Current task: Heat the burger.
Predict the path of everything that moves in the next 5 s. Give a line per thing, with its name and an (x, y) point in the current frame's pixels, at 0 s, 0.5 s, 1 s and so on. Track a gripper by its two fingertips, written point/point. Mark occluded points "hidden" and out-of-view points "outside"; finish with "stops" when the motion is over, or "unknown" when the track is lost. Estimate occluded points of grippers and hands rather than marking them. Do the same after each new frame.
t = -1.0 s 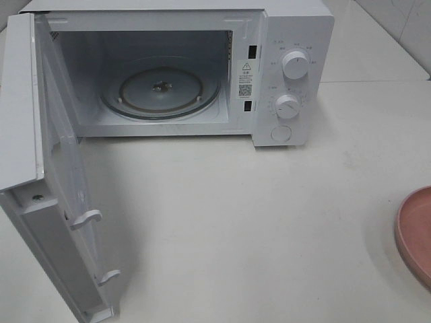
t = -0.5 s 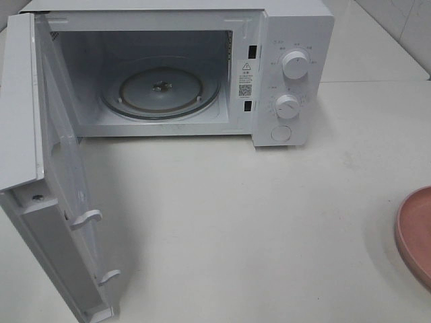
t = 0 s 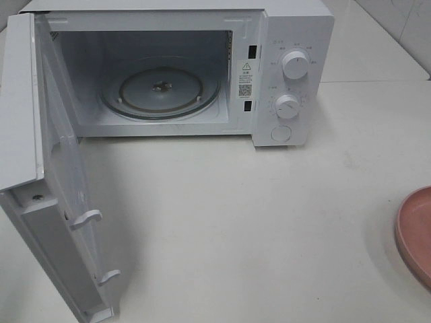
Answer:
white microwave door: (54, 158) (54, 158) (54, 158) (54, 158) (54, 158) (118, 131) (150, 87) (146, 92) (147, 86) (147, 83) (146, 82)
black robot gripper: outside outside outside outside outside (71, 98)/(71, 102) (106, 73)/(106, 78) (155, 68)/(155, 74) (188, 60)/(189, 65) (212, 50)/(213, 56) (232, 47)/(233, 52)

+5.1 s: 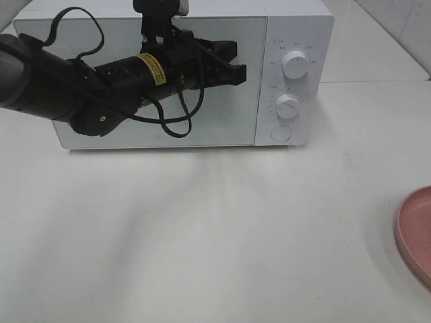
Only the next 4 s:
black robot gripper: (236, 46)/(236, 52) (210, 78)/(212, 83) (221, 120)/(226, 124) (160, 152)/(164, 156) (94, 148)/(99, 151) outside outside outside outside

